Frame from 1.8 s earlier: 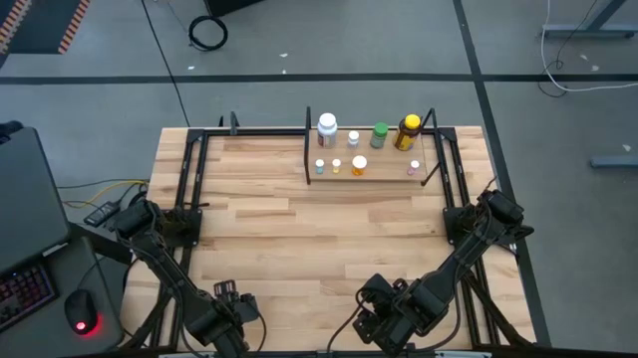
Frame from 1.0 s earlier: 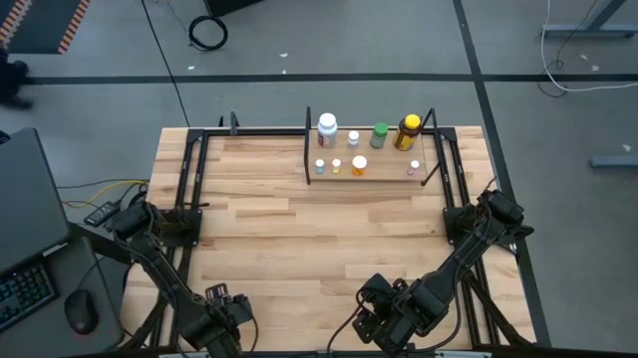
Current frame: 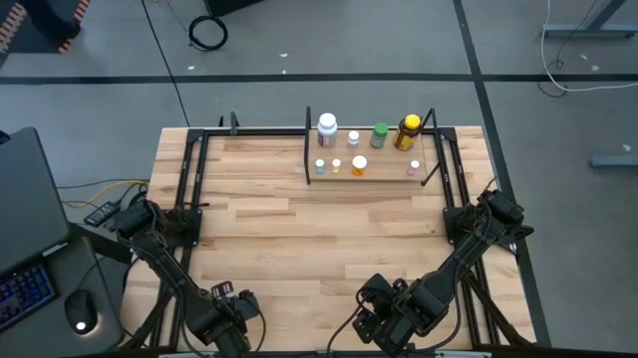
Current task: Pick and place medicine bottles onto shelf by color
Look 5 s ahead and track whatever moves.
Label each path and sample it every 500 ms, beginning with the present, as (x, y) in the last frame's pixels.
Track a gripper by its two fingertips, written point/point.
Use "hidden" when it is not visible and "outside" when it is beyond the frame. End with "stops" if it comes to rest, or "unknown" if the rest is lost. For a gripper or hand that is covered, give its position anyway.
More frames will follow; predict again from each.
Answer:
robot's left gripper: (238, 313)/(241, 324) (239, 315)/(242, 325) (258, 308)/(261, 317) (281, 287)/(284, 296) (299, 261)/(302, 268) (309, 244)/(312, 251) (319, 243)/(322, 251) (330, 241)/(333, 248) stops
robot's right gripper: (358, 316)/(372, 303) (358, 316)/(372, 303) (360, 319)/(374, 306) (367, 327)/(381, 314) (375, 336)/(388, 322) (378, 332)/(391, 318) (390, 340)/(404, 327) (408, 353)/(424, 342) stops

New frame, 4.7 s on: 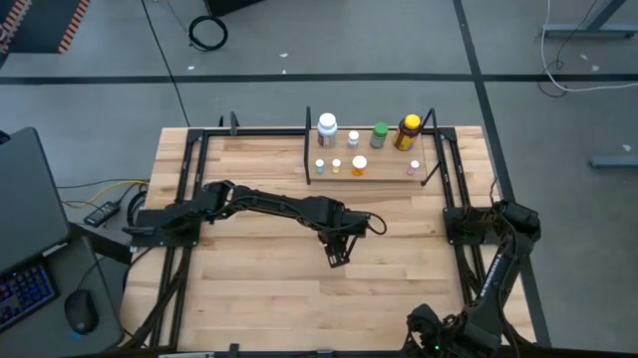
small yellow bottle with white cap: hidden hidden hidden (327, 247) (327, 247) (327, 247) (327, 247) (326, 247) (326, 248) (327, 248) (332, 262)
robot's left gripper: (333, 238)/(336, 247) (321, 237)/(324, 248) (315, 240)/(315, 252) (292, 218)/(296, 229) (273, 234)/(280, 244) (275, 225)/(283, 234) (283, 216)/(291, 224) stops
robot's right gripper: (408, 353)/(424, 342) (408, 353)/(424, 342) (384, 328)/(397, 315) (348, 289)/(359, 272) (333, 270)/(344, 255) (328, 258)/(338, 244) (331, 259)/(341, 245) (328, 262)/(337, 248) (325, 256)/(334, 244) (326, 256)/(331, 249) (331, 266)/(334, 259)

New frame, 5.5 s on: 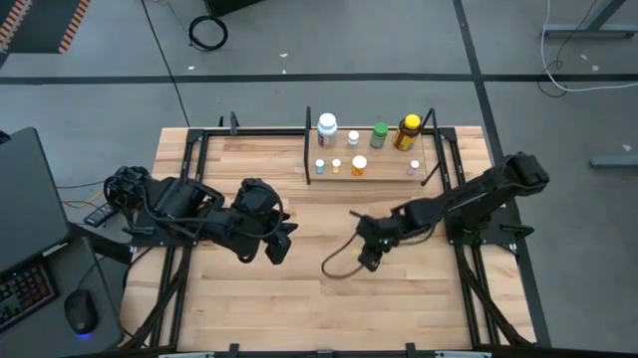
small yellow bottle with white cap: (359, 254) (386, 240) (403, 232) (405, 233) (407, 233) stops
robot's left gripper: (290, 216)/(297, 224) (296, 207)/(301, 218) (299, 182)/(304, 193) stops
robot's right gripper: (361, 258)/(365, 253) (377, 235)/(383, 232) (405, 237)/(412, 235) (404, 243)/(412, 240) (401, 239)/(408, 236) (405, 240)/(412, 237) (410, 242)/(418, 239) (409, 242)/(417, 239) (408, 241)/(415, 238) (406, 242)/(417, 237) (403, 239)/(416, 233)

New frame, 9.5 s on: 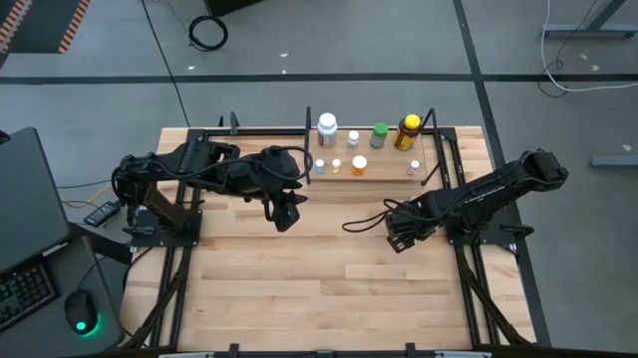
robot's right gripper: (406, 242)/(416, 236) (406, 240)/(414, 236) (404, 237)/(411, 233) (389, 212)/(396, 208) (377, 182)/(383, 177) (387, 168)/(392, 163) (386, 166)/(392, 162) (385, 166)/(391, 161) (384, 165)/(391, 161) (384, 165)/(391, 161) (388, 169)/(397, 163)

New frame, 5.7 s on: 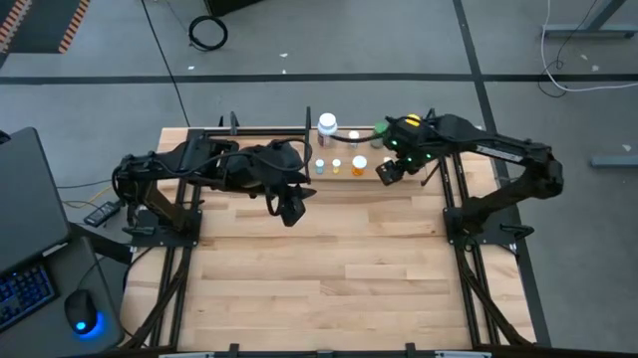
robot's left gripper: (309, 180)/(315, 191) (332, 168)/(336, 176) (332, 162)/(336, 167) (331, 158)/(336, 161) (330, 156)/(334, 159) (330, 155)/(334, 160) (330, 164)/(333, 168) (330, 167)/(332, 171) (322, 166)/(323, 166) (262, 163)/(262, 163) (247, 190)/(247, 190)
robot's right gripper: (387, 176)/(398, 170) (402, 187)/(408, 184) (413, 201)/(413, 201) (404, 209)/(404, 209) (397, 206)/(397, 206) (395, 216)/(395, 216) (391, 213)/(391, 213) (395, 210)/(395, 209) stops

